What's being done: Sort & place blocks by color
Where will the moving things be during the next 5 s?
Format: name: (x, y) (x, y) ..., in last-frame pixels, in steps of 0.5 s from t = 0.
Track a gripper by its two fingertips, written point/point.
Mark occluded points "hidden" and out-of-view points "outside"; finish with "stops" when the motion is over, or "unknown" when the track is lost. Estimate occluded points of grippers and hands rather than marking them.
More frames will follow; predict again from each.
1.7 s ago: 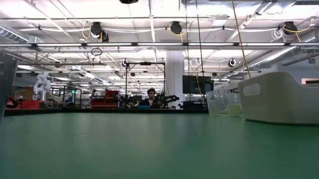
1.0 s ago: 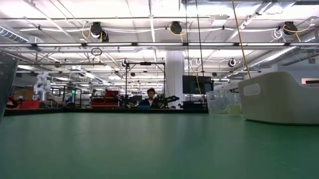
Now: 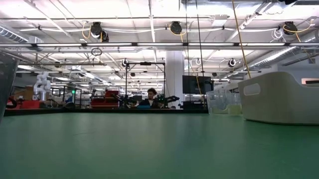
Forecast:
robot's right gripper: outside outside outside outside outside outside outside outside (230, 8)/(227, 19) (239, 22)/(235, 33) (235, 36)/(233, 45)

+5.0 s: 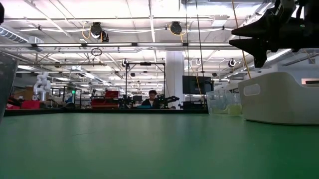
robot's left gripper: outside outside outside outside (77, 3)/outside (89, 18)/(95, 13) (90, 39)/(95, 38) (92, 59)/(96, 55) (83, 72)/(88, 69) (81, 68)/(85, 63) (74, 50)/(78, 44)
robot's right gripper: (235, 36)/(233, 45) (238, 29)/(236, 38) (244, 11)/(241, 21) (249, 14)/(248, 22) (261, 18)/(262, 25) (265, 22)/(268, 28) stops

